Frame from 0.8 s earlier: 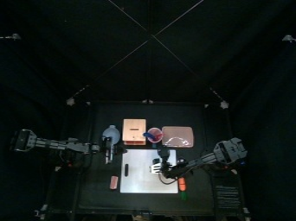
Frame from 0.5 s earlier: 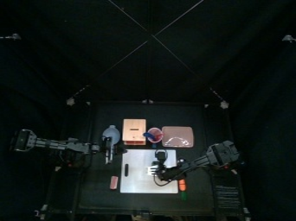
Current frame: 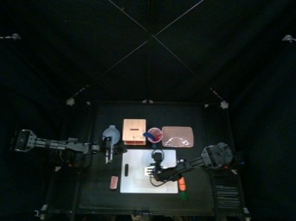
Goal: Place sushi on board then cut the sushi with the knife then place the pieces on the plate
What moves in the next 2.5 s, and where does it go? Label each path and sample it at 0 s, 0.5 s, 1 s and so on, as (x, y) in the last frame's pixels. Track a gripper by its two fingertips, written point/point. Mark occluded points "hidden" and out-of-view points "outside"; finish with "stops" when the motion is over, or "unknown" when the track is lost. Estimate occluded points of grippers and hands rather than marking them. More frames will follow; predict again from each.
robot's right gripper: (147, 169)/(157, 169) (149, 166)/(158, 164) (152, 153)/(160, 147) (156, 137)/(161, 128) (158, 139)/(160, 129) (157, 138)/(158, 129)

